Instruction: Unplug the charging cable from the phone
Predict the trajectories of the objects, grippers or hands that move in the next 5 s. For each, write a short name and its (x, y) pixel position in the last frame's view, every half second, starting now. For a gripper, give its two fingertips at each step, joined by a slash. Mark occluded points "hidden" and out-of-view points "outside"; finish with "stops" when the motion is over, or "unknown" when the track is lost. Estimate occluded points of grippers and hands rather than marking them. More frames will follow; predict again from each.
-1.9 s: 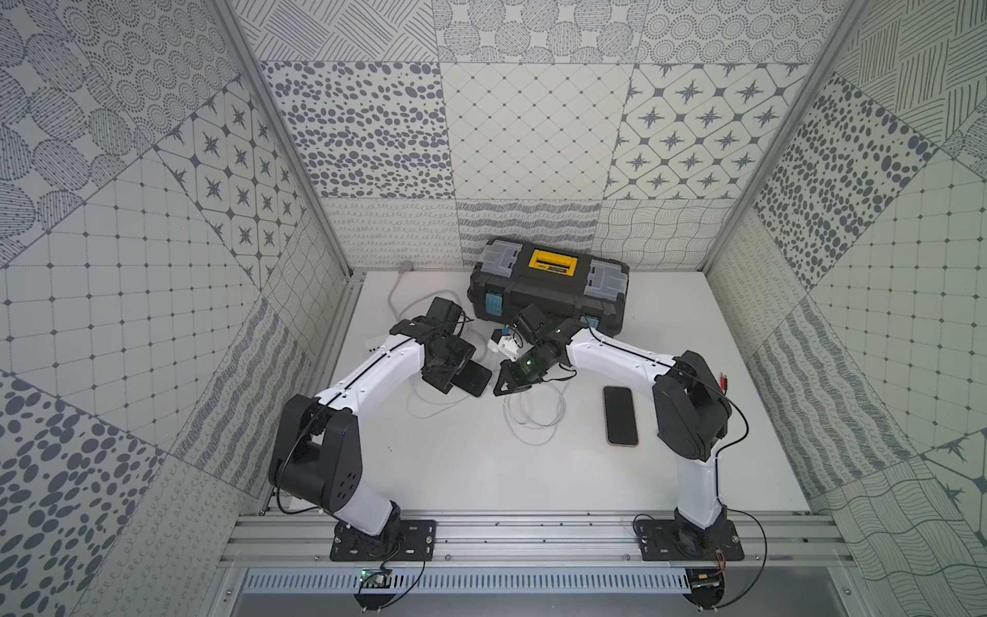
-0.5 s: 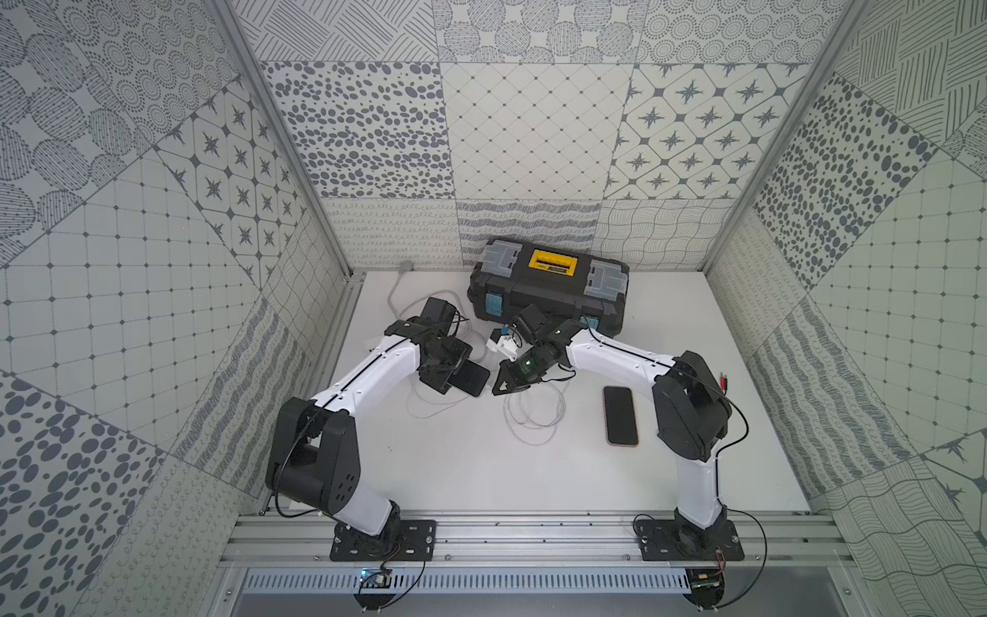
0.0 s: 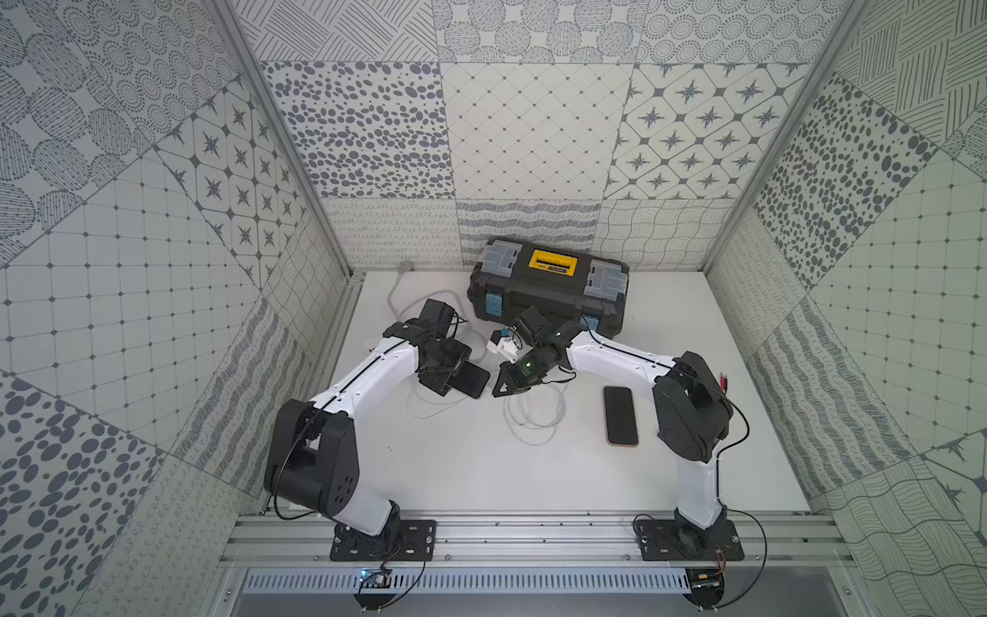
black smartphone: (466, 376) (466, 376) (461, 375) (460, 374) (461, 376) (475, 377) (508, 379) (547, 383) (562, 390) (576, 398) (586, 405)
robot's left gripper: (450, 386)/(465, 360) (450, 387)/(465, 360) (447, 385)/(462, 359) (445, 384)/(460, 357) (445, 387)/(460, 360) (457, 384)/(475, 359) (492, 383)/(513, 362) (532, 384)/(556, 368) (555, 387)/(582, 377) (568, 397)/(597, 393) (575, 408)/(604, 405)
robot's right gripper: (494, 395)/(495, 394) (494, 394)/(496, 394) (498, 396)/(499, 396) (514, 383)/(515, 383) (503, 379)/(523, 378) (526, 360)/(551, 360) (576, 356)/(608, 363) (623, 360)/(656, 376) (630, 362)/(663, 378) stops

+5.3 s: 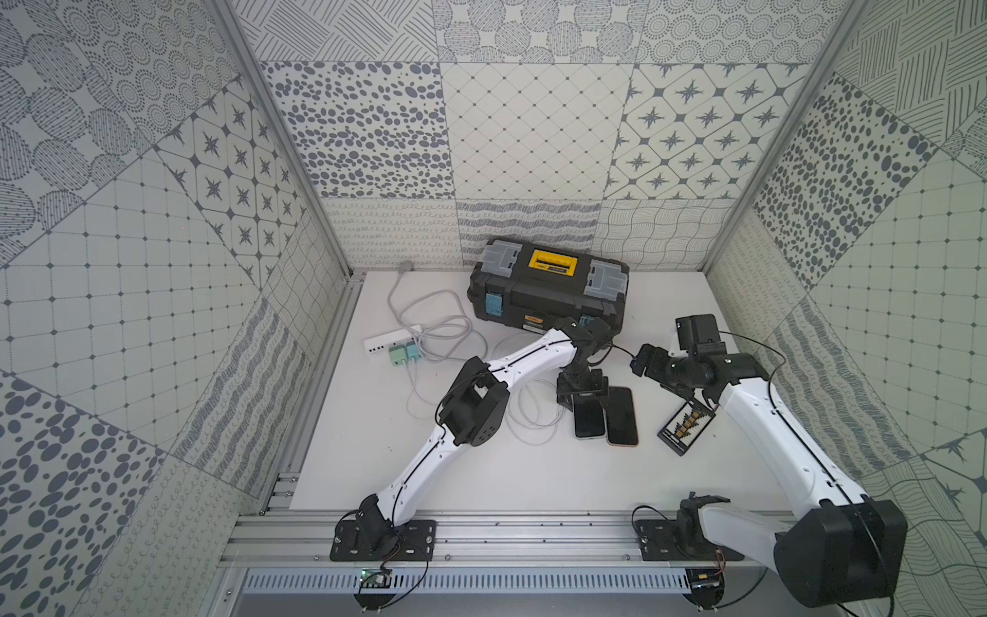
robot's left gripper: (577, 411)/(606, 409) (574, 412)/(603, 411) (570, 412)/(599, 412) (570, 412)/(599, 412) (570, 412)/(599, 413) (570, 414)/(603, 414) (570, 409)/(602, 410) (551, 373)/(582, 370) (511, 358)/(538, 350) (479, 371)/(506, 360) (454, 363)/(483, 352)
robot's right gripper: (632, 363)/(664, 380) (633, 363)/(666, 380) (634, 362)/(667, 380) (635, 363)/(668, 381) (637, 363)/(669, 381) (636, 364)/(669, 381) (635, 366)/(667, 383) (625, 354)/(657, 371) (607, 352)/(639, 366) (596, 352)/(628, 364) (609, 344)/(646, 355)

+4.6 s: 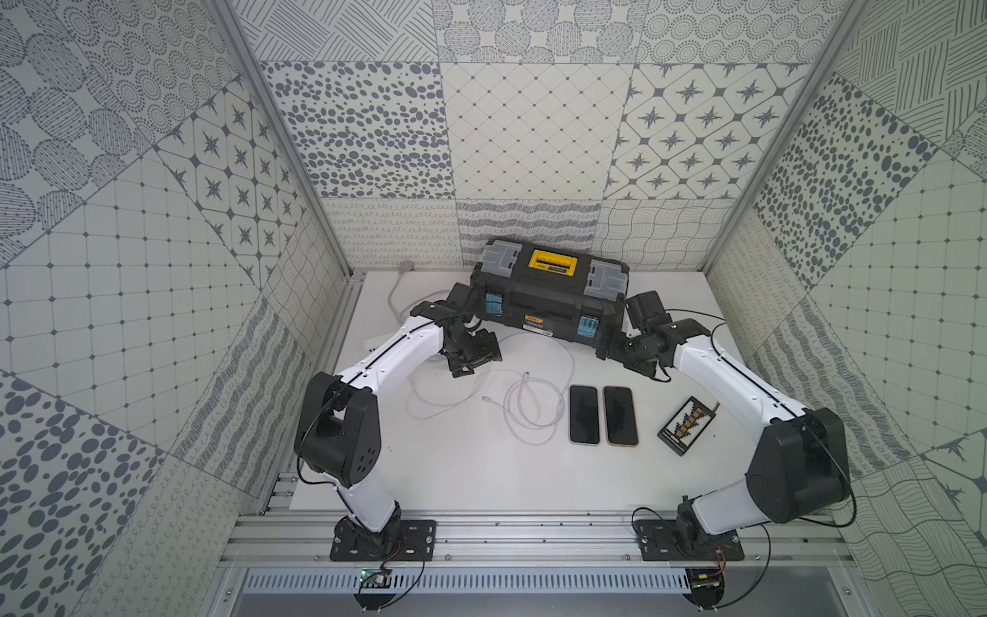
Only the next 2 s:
robot's left gripper: (475, 372)/(501, 359) (444, 361)/(479, 351) (401, 363)/(438, 361) (399, 380)/(435, 379) (408, 358)/(443, 361)
robot's right gripper: (597, 351)/(630, 364) (614, 340)/(651, 349) (652, 348)/(692, 358) (650, 353)/(689, 362) (637, 350)/(674, 355)

